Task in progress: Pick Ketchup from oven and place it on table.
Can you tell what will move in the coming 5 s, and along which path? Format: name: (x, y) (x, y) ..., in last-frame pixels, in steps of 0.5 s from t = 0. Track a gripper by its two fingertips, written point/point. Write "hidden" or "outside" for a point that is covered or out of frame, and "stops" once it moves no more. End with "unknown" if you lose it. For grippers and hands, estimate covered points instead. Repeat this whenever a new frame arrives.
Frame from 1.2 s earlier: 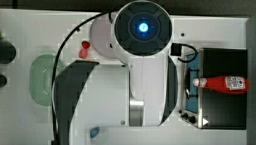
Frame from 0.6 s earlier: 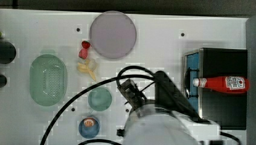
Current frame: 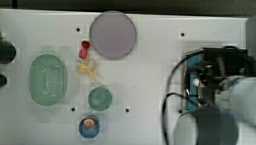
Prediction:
red ketchup bottle: (222, 84) (222, 84) (222, 84) (222, 85) (223, 85) (226, 82) (232, 74) hidden hidden hidden hidden
robot gripper: (213, 76)/(214, 105) (232, 81)/(230, 108) (230, 77)/(228, 102) (227, 77)/(225, 97) (226, 77)/(225, 93) (229, 74)/(227, 90) (234, 66)/(233, 83) (213, 49)/(213, 67) (182, 36)/(182, 55) (144, 44)/(144, 59) (130, 56)/(130, 67)

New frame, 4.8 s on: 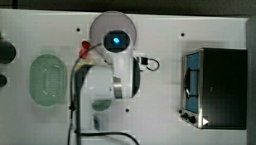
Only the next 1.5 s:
robot gripper: (121, 49)/(121, 61) (138, 62)/(138, 73) (136, 59)/(136, 75) (139, 53)/(139, 75)

